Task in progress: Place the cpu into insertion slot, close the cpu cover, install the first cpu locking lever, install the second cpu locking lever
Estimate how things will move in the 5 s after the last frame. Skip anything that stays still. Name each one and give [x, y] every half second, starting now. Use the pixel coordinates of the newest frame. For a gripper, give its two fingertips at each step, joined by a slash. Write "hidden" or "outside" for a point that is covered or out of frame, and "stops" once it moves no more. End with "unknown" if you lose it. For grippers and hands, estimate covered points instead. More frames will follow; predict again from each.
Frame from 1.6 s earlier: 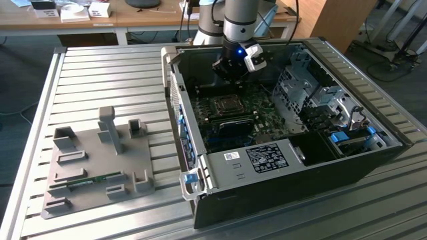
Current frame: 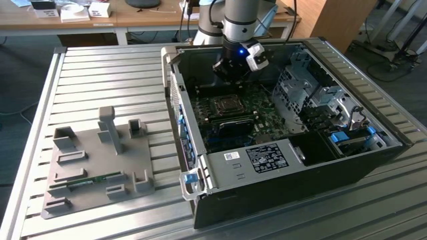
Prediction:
gripper: [233, 88]/[232, 88] [233, 89]/[233, 89] [233, 89]/[233, 89] [232, 89]/[232, 89] [231, 90]/[231, 90] [232, 91]/[232, 91] [233, 94]/[233, 94] [234, 96]/[234, 96] [233, 98]/[233, 98] stops

